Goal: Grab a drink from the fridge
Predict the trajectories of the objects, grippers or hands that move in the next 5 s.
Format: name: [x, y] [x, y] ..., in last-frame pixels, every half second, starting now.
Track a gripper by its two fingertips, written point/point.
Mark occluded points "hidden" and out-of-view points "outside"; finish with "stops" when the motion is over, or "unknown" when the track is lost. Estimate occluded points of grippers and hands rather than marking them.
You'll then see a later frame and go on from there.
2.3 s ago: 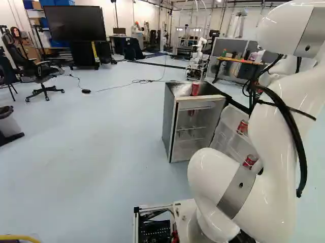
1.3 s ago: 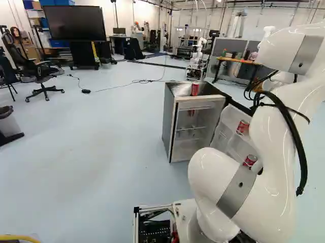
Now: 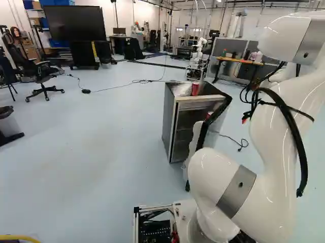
black mini fridge door: [205, 140] [201, 137] [199, 133] stops
robot gripper: [255, 110]/[258, 112] [255, 107]/[258, 109] [254, 105]/[257, 106] [249, 104]/[251, 105] [237, 103]/[239, 104] [221, 104]/[222, 105] [213, 104]/[214, 105] [210, 101]/[211, 102] [210, 101]/[212, 102] [209, 100]/[211, 101] [207, 98]/[209, 99]

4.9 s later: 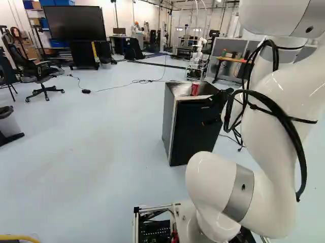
robot gripper: [208, 99]/[209, 100] [205, 97]/[207, 98] [203, 96]/[205, 97] [201, 94]/[203, 95] [199, 93]/[200, 94] [197, 91]/[198, 92] [194, 90]/[196, 91] stops

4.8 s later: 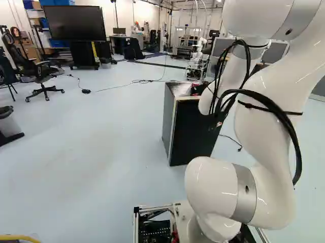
red soda can: [195, 89] [195, 89] [195, 89] [195, 89] [195, 89] [195, 89] [195, 88] [196, 85] [197, 82] [195, 81] [191, 83]
robot gripper: [191, 89]/[193, 90] [192, 89]/[197, 89] [189, 94]/[204, 92] [186, 92]/[202, 91] [185, 91]/[202, 90] [186, 89]/[201, 90] [191, 88]/[199, 88] [192, 85]/[200, 85] [193, 82]/[201, 82] [191, 81]/[199, 82] [187, 83]/[196, 83]

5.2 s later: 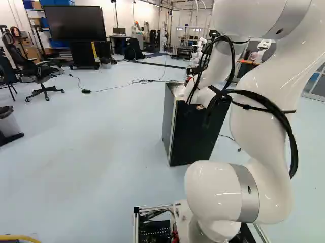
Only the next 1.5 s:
red soda can: [189, 84] [184, 90] [182, 98] [180, 106]
robot gripper: [185, 84]/[194, 85] [180, 90]/[189, 90] [177, 97]/[186, 98] [175, 105]/[186, 106]

